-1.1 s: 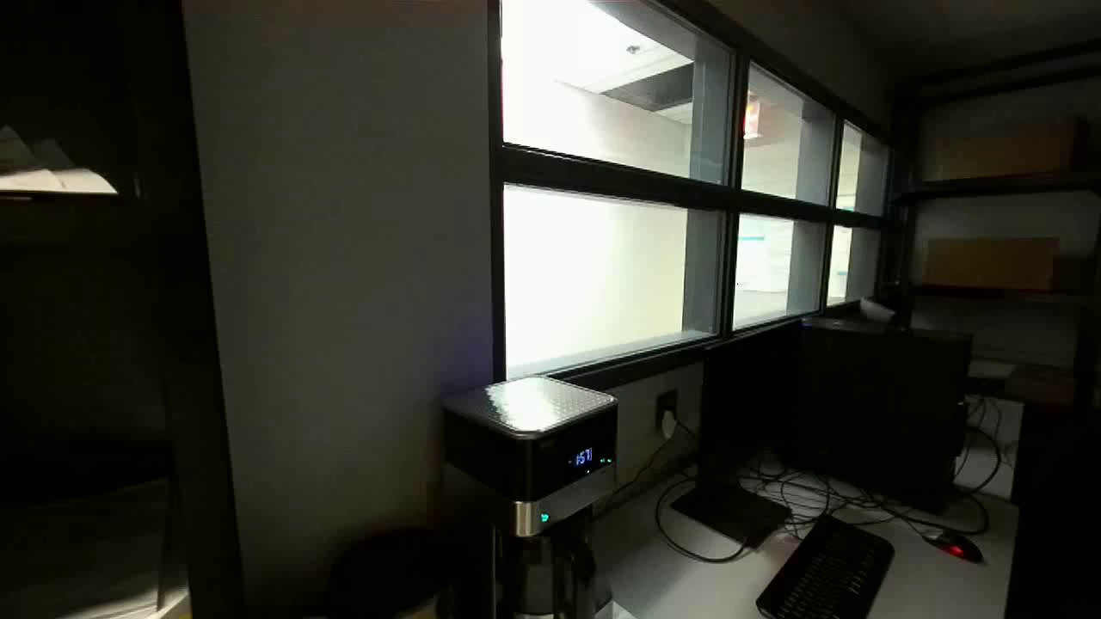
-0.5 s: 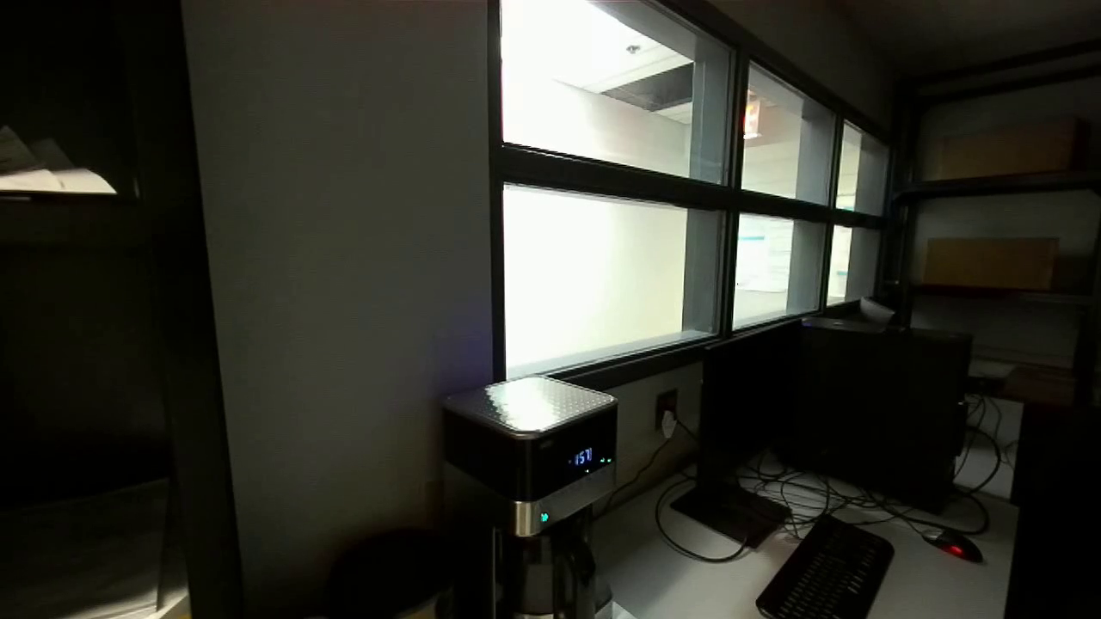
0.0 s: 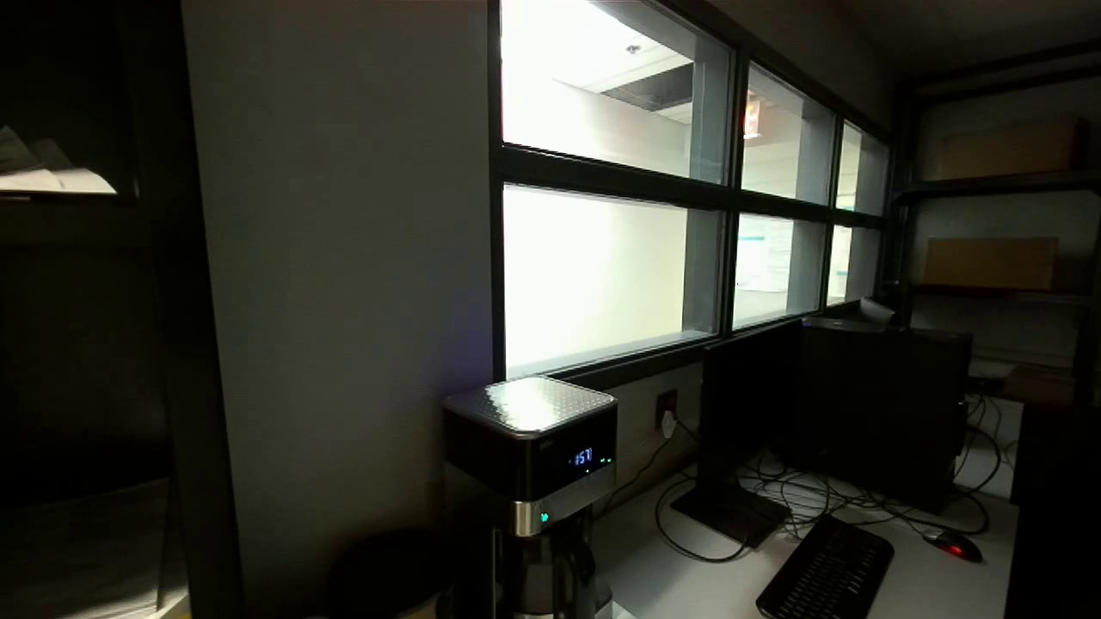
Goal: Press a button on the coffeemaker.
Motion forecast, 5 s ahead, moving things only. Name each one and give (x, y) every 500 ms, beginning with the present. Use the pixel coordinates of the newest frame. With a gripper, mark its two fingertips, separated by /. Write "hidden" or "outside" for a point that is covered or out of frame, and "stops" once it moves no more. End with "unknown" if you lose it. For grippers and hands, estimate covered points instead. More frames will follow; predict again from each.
gripper: outside outside (987, 457)/(991, 466) (876, 448)/(876, 449) (796, 443)/(797, 444) (729, 444)/(729, 444) (696, 465)/(696, 465) (666, 475)/(666, 475) (647, 474)/(647, 475) (628, 467)/(629, 468) (612, 468)/(613, 469)

